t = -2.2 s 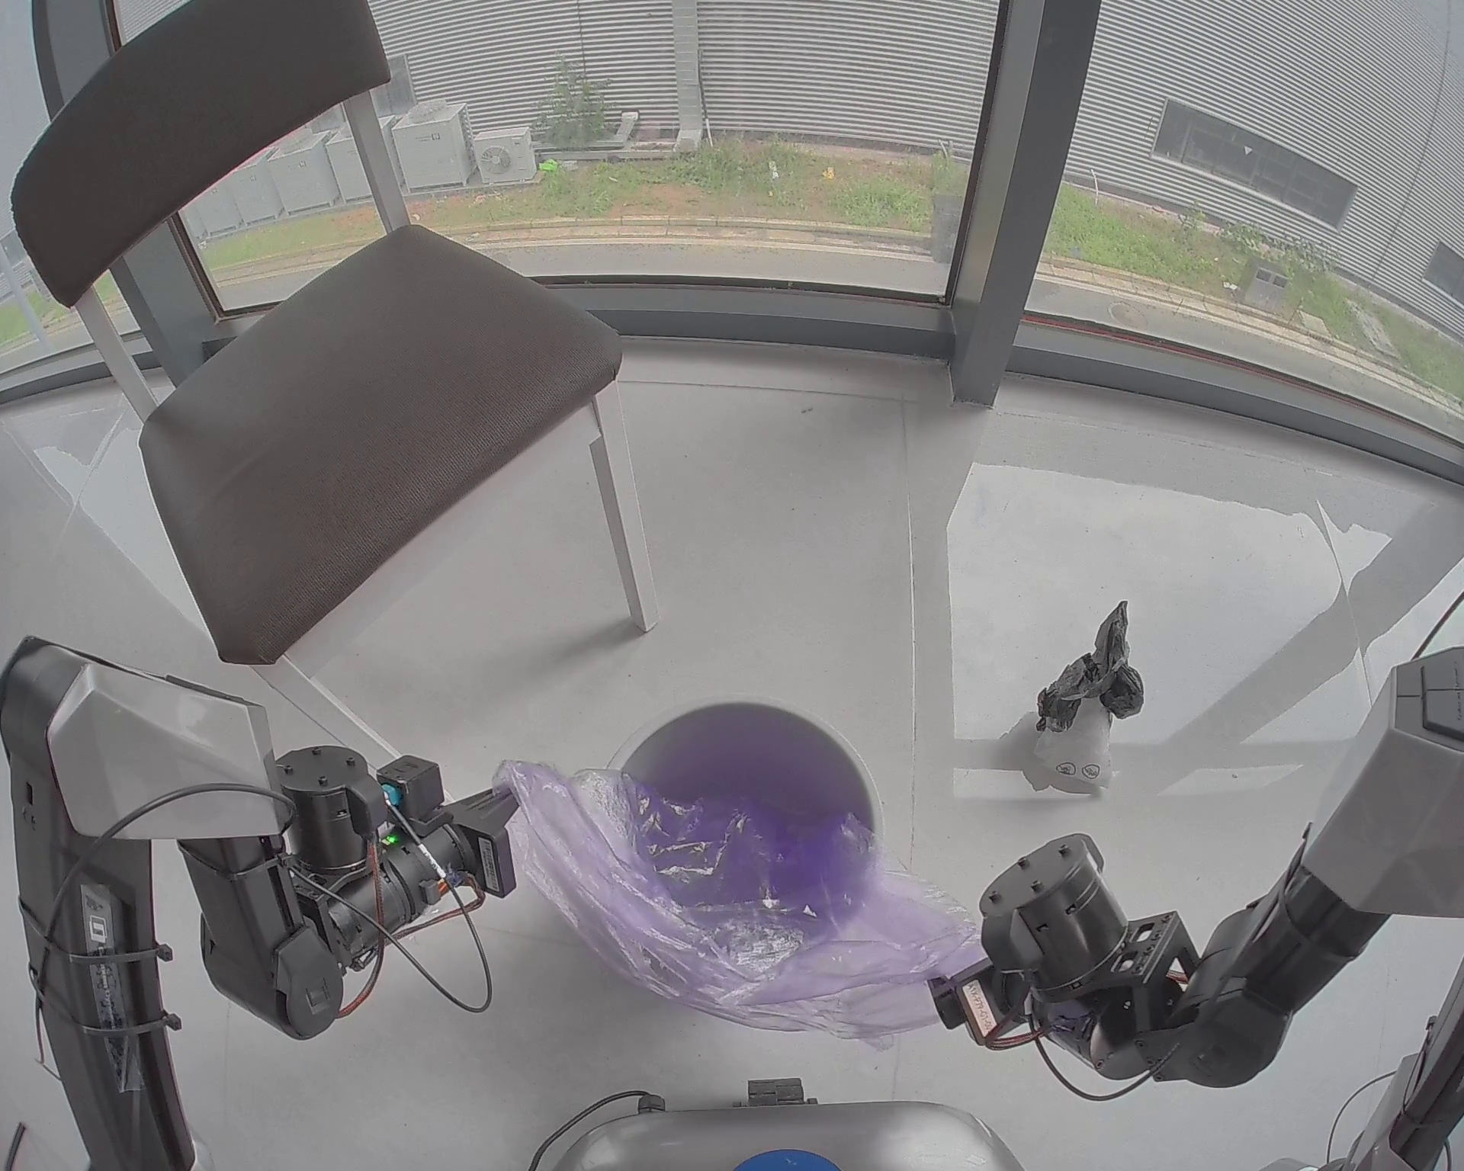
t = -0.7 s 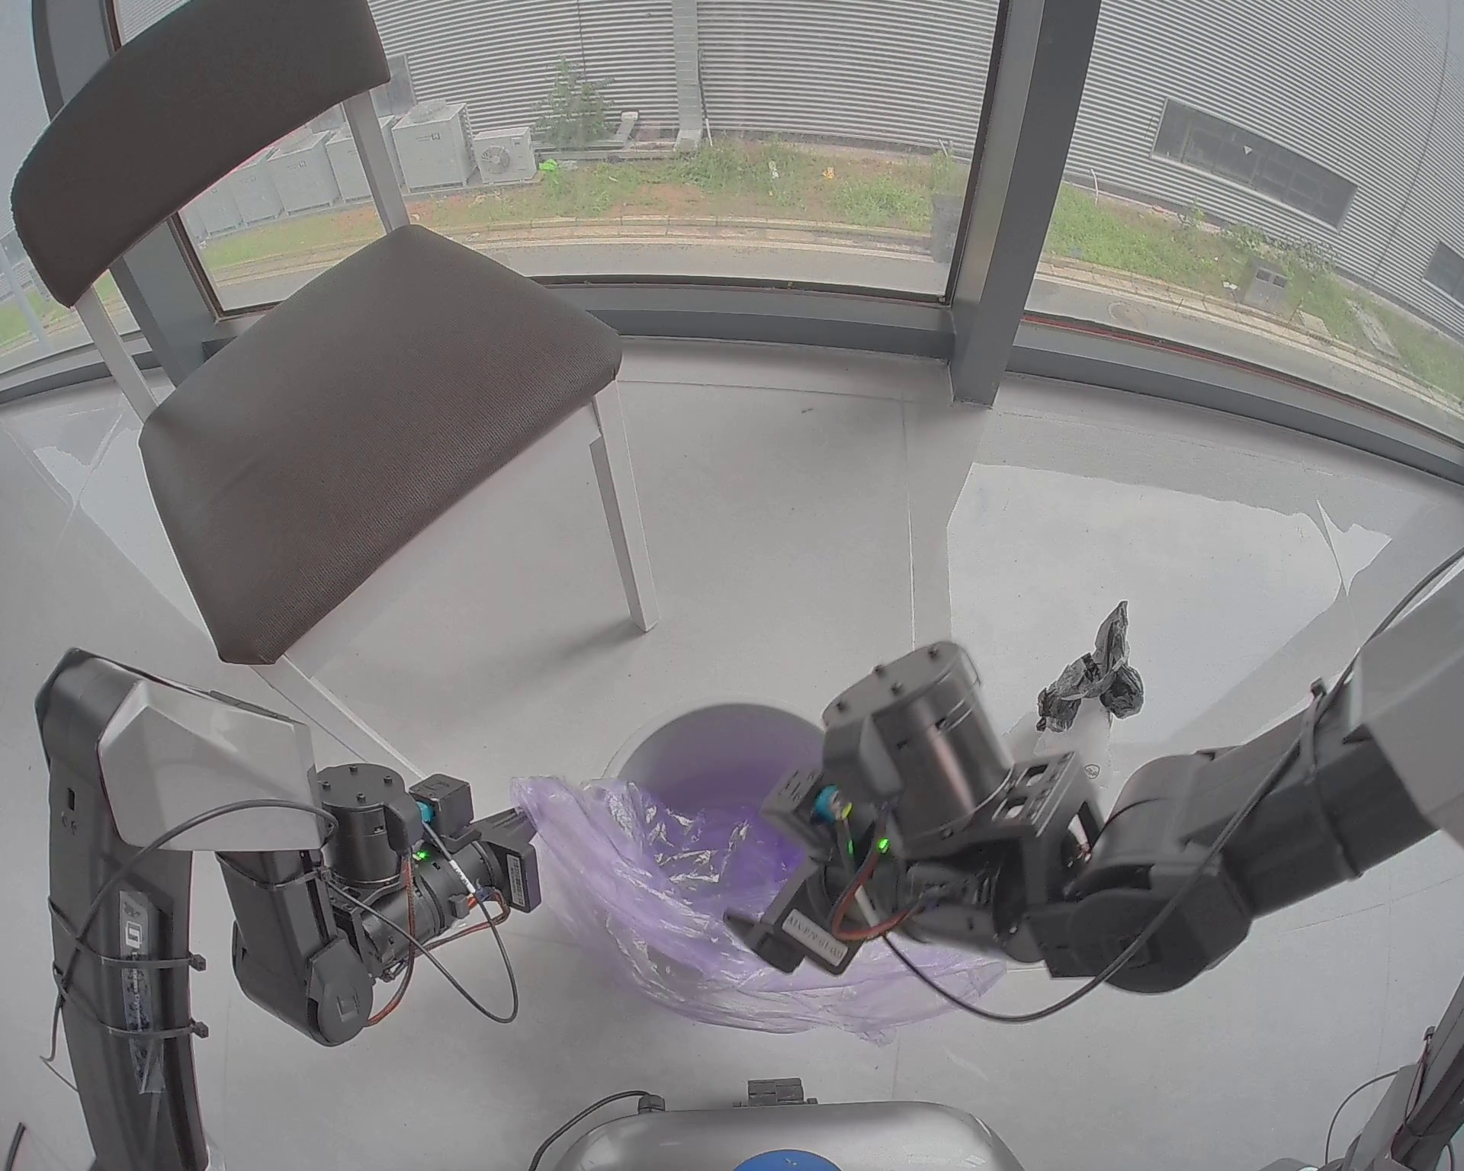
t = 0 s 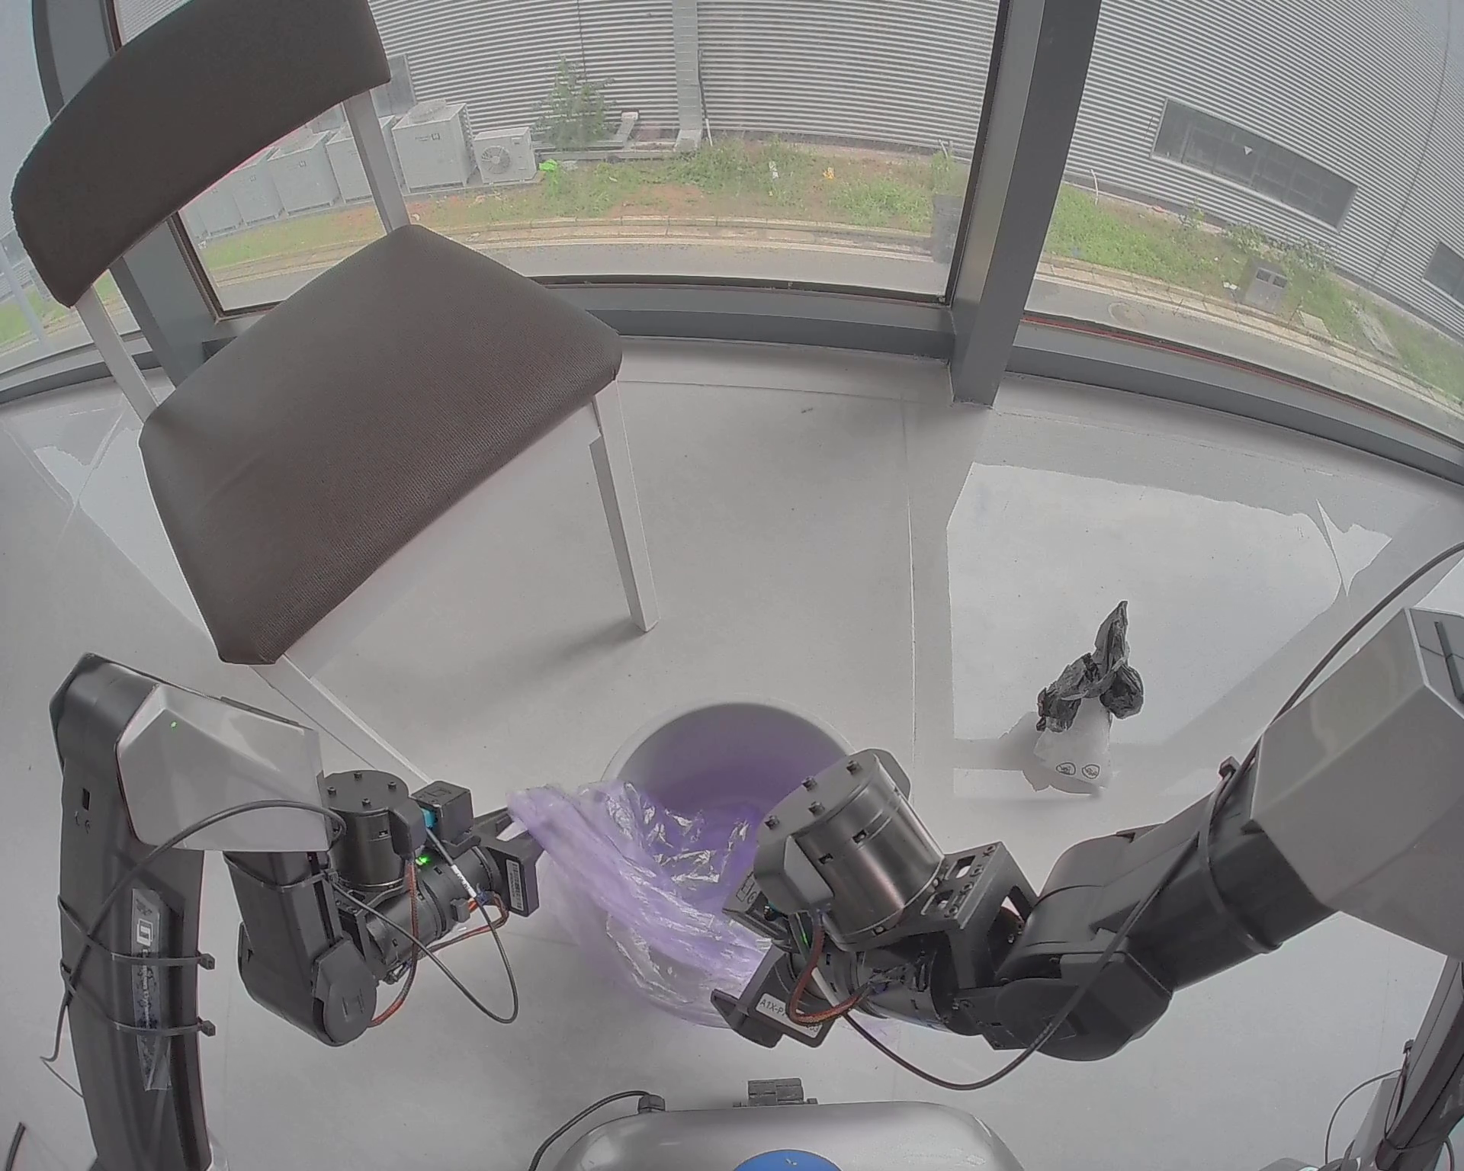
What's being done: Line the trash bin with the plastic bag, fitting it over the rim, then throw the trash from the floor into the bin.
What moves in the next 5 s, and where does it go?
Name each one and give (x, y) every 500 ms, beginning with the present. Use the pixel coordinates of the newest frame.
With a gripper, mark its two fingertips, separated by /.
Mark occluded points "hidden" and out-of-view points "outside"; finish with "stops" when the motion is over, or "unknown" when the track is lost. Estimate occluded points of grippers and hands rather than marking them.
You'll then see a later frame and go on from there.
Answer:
purple plastic bag: (732, 906) (730, 901) (726, 899) (725, 899) (724, 899) (723, 899) (721, 902) (725, 899) (743, 861) (755, 826) (757, 815)
robot's left gripper: (522, 822)/(553, 833) (452, 784)/(546, 817) (406, 787)/(488, 850) (404, 770)/(488, 835) (409, 771)/(493, 837) (411, 772)/(495, 838) stops
robot's right gripper: (723, 995)/(798, 875) (722, 998)/(798, 879) (720, 1010)/(794, 890) (711, 1010)/(783, 898) (716, 1008)/(786, 899) (718, 998)/(789, 891) (733, 953)/(755, 921) (746, 927)/(750, 922) (790, 736)/(795, 732) (810, 648)/(816, 645) (819, 618)/(824, 615)

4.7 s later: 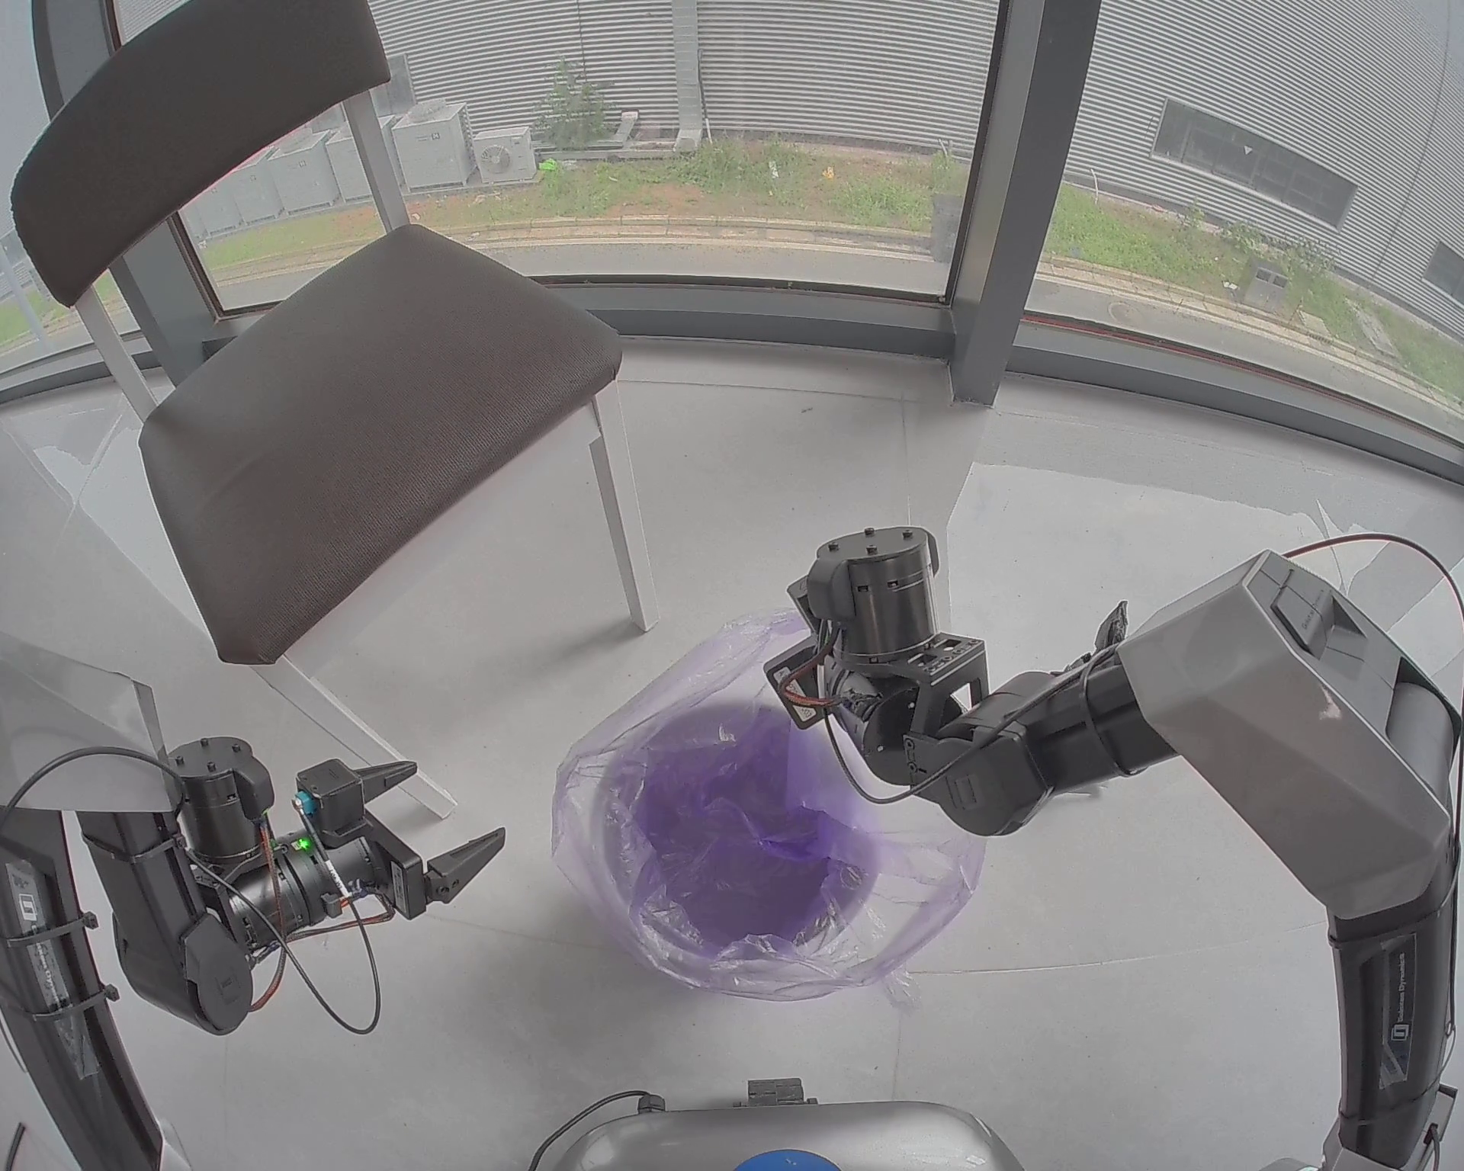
robot's left gripper: (419, 778)/(502, 845) (419, 777)/(502, 844) (418, 776)/(501, 843) (417, 773)/(501, 840) (419, 773)/(502, 841) (418, 763)/(503, 829) (443, 762)/(534, 819) (496, 658)/(603, 706) (580, 649)/(686, 701) (591, 666)/(692, 715) (563, 645)/(659, 684)
robot's right gripper: (820, 629)/(825, 626) (815, 614)/(820, 611) (812, 615)/(817, 612) (812, 622)/(825, 614) (759, 653)/(868, 593) (751, 661)/(863, 600) (800, 657)/(921, 597) (834, 682)/(954, 623) (871, 723)/(988, 667) (867, 737)/(980, 685) (869, 720)/(980, 672)

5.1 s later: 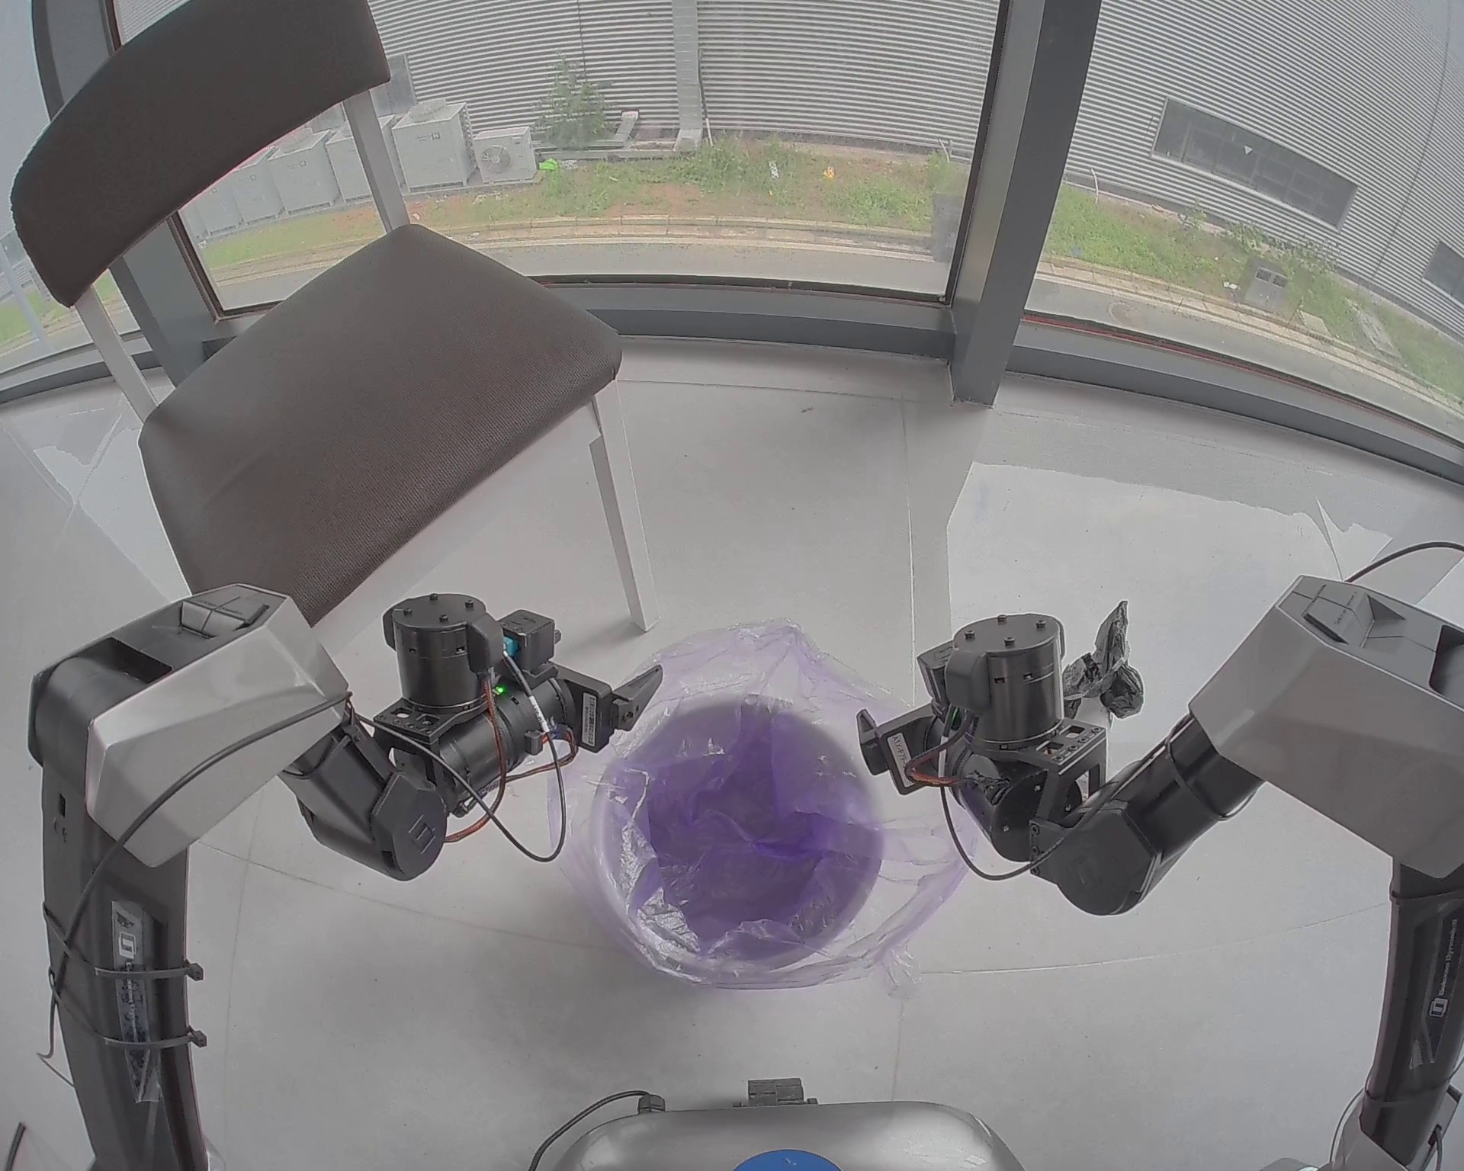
purple plastic bag: (753, 817) (753, 819) (755, 836) (757, 851) (757, 853) (757, 851) (759, 853) (754, 855) (731, 850) (716, 840) (706, 832)
round gray trash bin: (743, 832) (743, 832) (745, 838) (744, 847) (743, 851) (743, 851) (743, 851) (743, 851) (731, 851) (717, 839) (707, 828)
robot's left gripper: (563, 645)/(659, 683) (567, 652)/(660, 687) (557, 678)/(646, 711) (553, 713)/(640, 745) (533, 694)/(624, 726) (495, 739)/(592, 777) (471, 773)/(573, 819) (474, 810)/(574, 857) (481, 824)/(580, 871) (469, 816)/(569, 861) (451, 814)/(554, 862)
robot's right gripper: (867, 719)/(977, 672) (860, 709)/(966, 665) (865, 719)/(967, 678) (861, 729)/(960, 688) (855, 712)/(959, 669) (898, 745)/(1006, 692) (963, 811)/(1066, 745) (937, 852)/(1034, 788) (878, 848)/(966, 791) (839, 777)/(928, 728) (893, 778)/(989, 728)

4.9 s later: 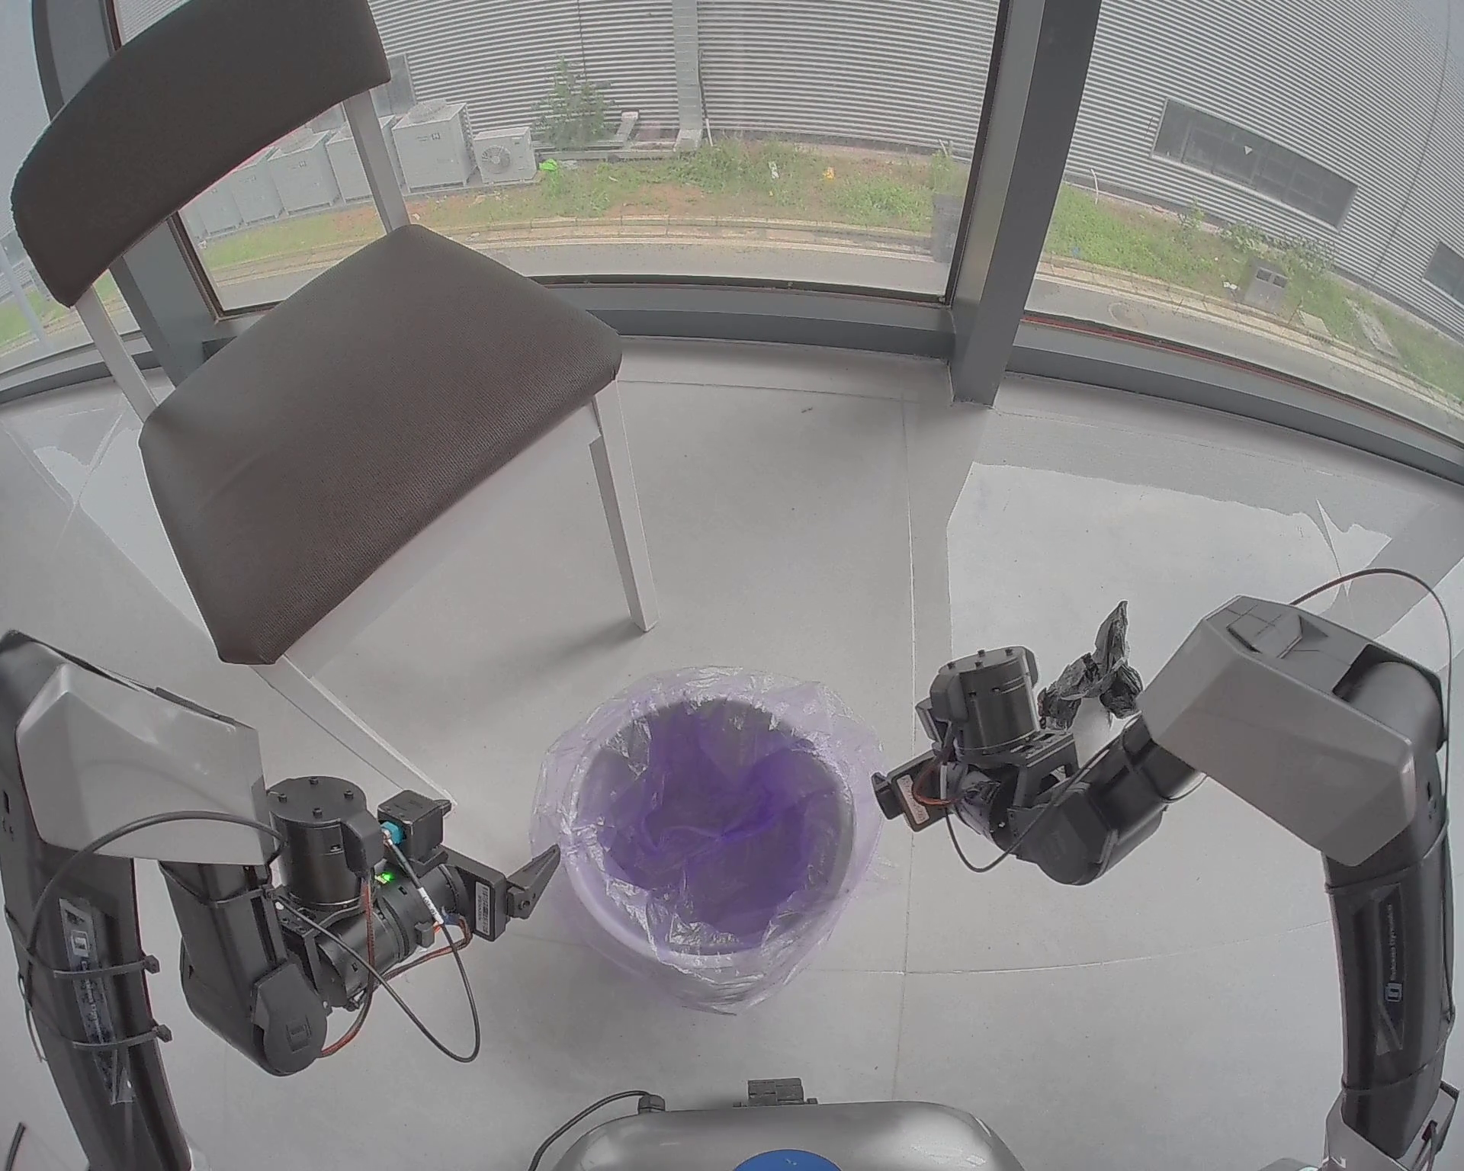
purple plastic bag: (707, 832) (705, 832) (706, 832) (707, 830) (707, 828) (705, 830) (695, 858) (713, 809) (727, 771) stops
round gray trash bin: (707, 828) (707, 828) (707, 828) (707, 828) (707, 828) (707, 828) (707, 835) (723, 794) (737, 762) stops
robot's left gripper: (453, 814)/(556, 862) (432, 795)/(541, 847) (397, 735)/(514, 790) (377, 708)/(497, 762) (380, 713)/(499, 767) (380, 716)/(498, 770) (384, 725)/(503, 782) stops
robot's right gripper: (880, 779)/(973, 730) (836, 779)/(946, 712) (620, 915)/(735, 847) (556, 960)/(667, 902) (562, 967)/(662, 915) (617, 949)/(622, 946) (618, 1017)/(623, 1013) (659, 972)/(664, 969) (685, 910)/(690, 907) (692, 928)/(697, 925) (657, 958)/(729, 910)

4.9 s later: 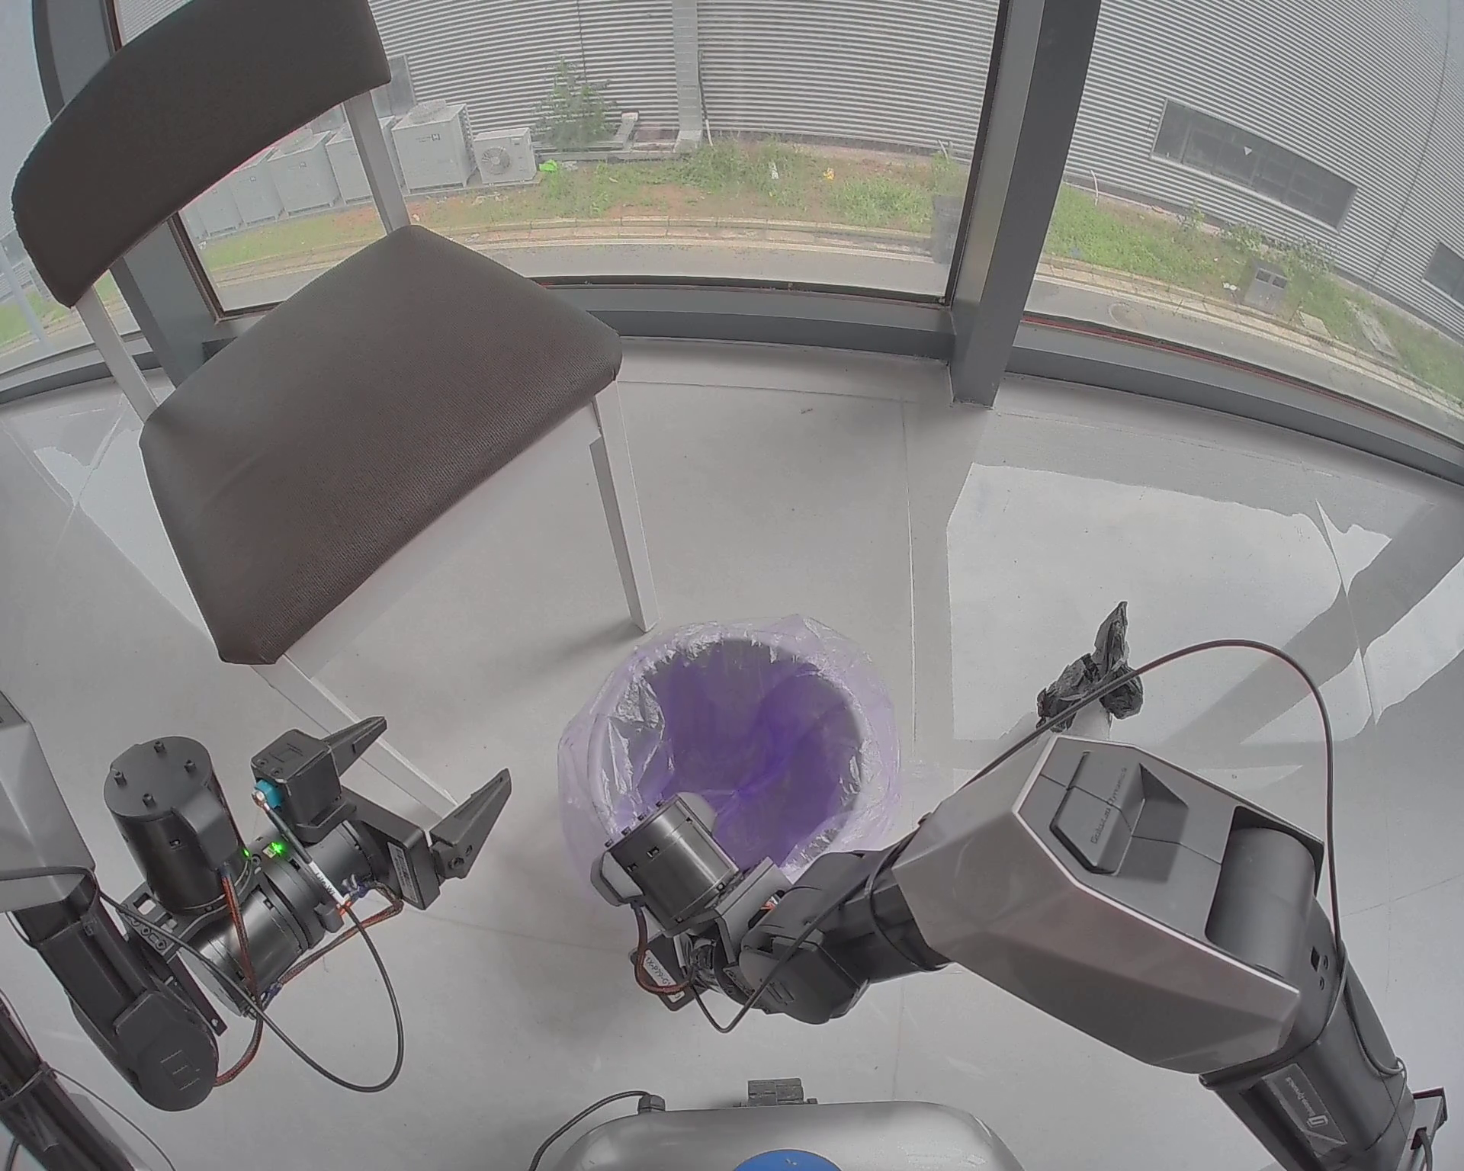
robot's left gripper: (389, 733)/(508, 790) (388, 736)/(506, 793) (415, 772)/(529, 825) (439, 801)/(544, 850) (430, 800)/(536, 845) (437, 791)/(542, 832) (480, 764)/(578, 798) (533, 766)/(623, 797) (542, 778)/(629, 807) (524, 798)/(605, 850) (589, 836)/(649, 916)
robot's right gripper: (675, 945)/(708, 923) (656, 996)/(754, 925) (698, 976)/(811, 897) (890, 825)/(1001, 766) (899, 788)/(992, 737) (876, 771)/(959, 723) (899, 788)/(985, 738) (960, 759)/(1060, 711) (1026, 734)/(1131, 692) (1060, 712)/(1164, 675) (1058, 720)/(1162, 678)

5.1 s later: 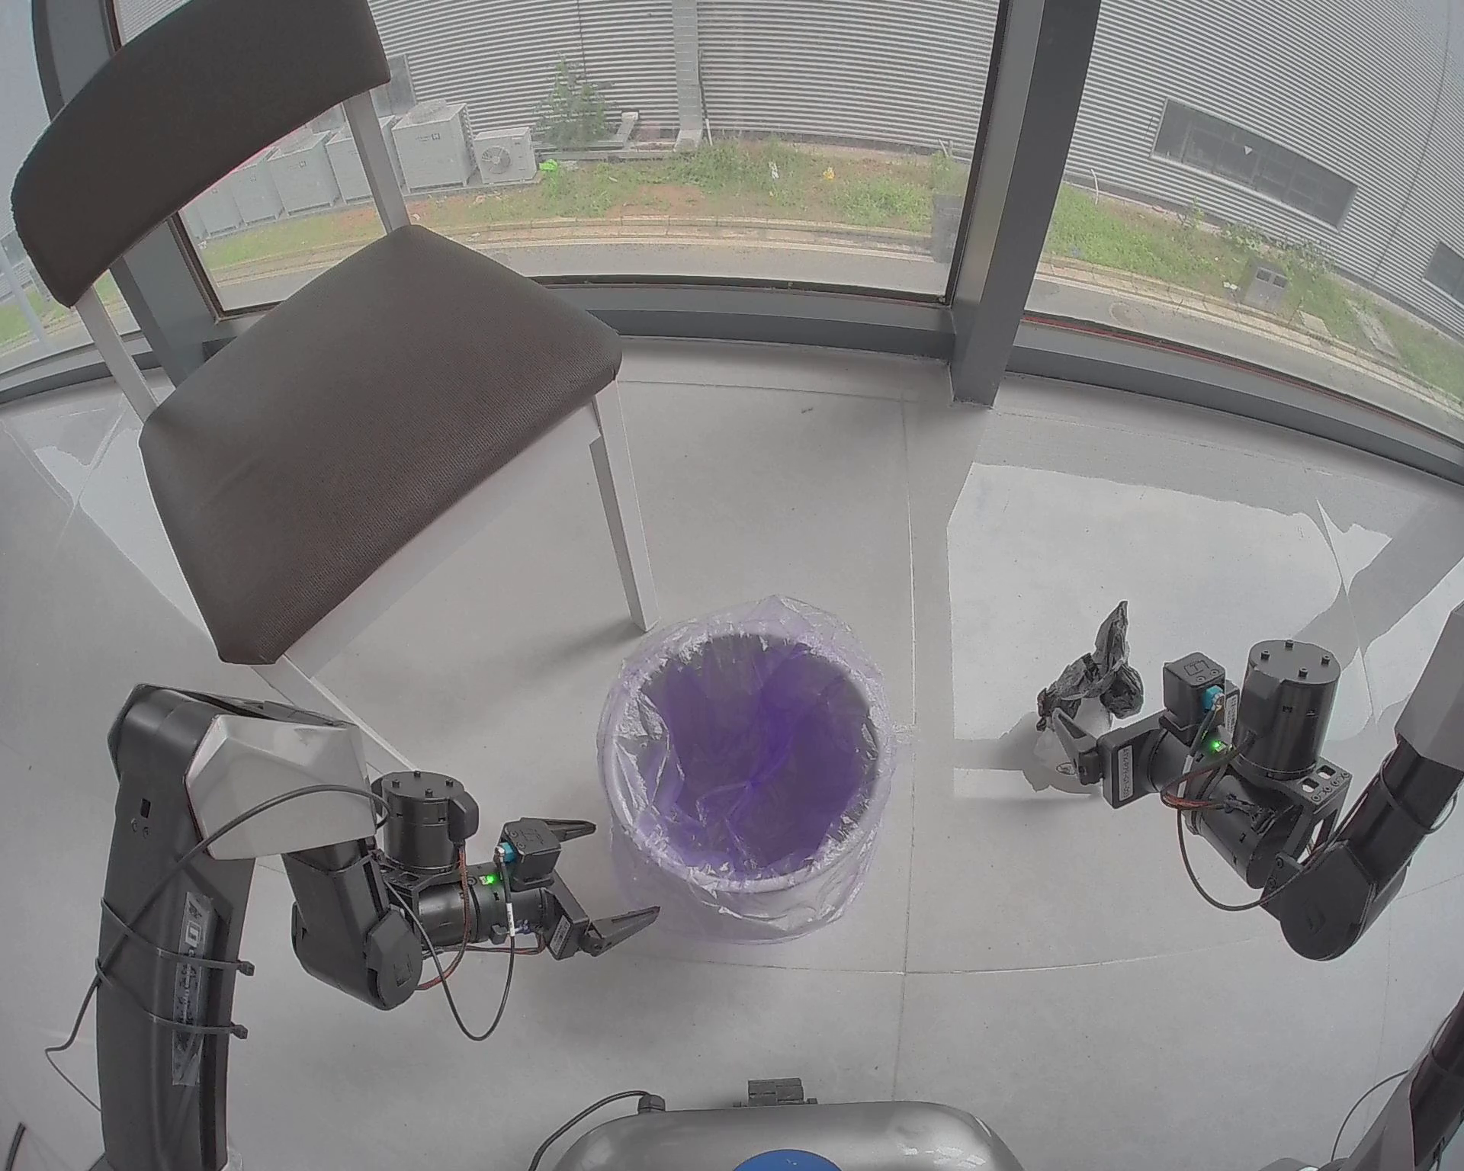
robot's left gripper: (596, 837)/(655, 918) (636, 845)/(676, 902) (642, 874)/(645, 877) (625, 842)/(628, 845) (616, 822)/(633, 843) (553, 803)/(603, 877) (525, 765)/(578, 838) (585, 773)/(633, 843) (554, 780)/(604, 852) (514, 783)/(574, 870) (498, 672)/(582, 787)
robot's right gripper: (1059, 719)/(1163, 677) (1057, 719)/(1161, 676) (1056, 723)/(1160, 681) (1055, 735)/(1158, 691) (1054, 746)/(1156, 701) (1060, 742)/(1161, 698) (1063, 737)/(1164, 693) (1072, 735)/(1172, 693) (1086, 730)/(1185, 689) (1145, 676)/(1244, 641) (1200, 613)/(1300, 582)

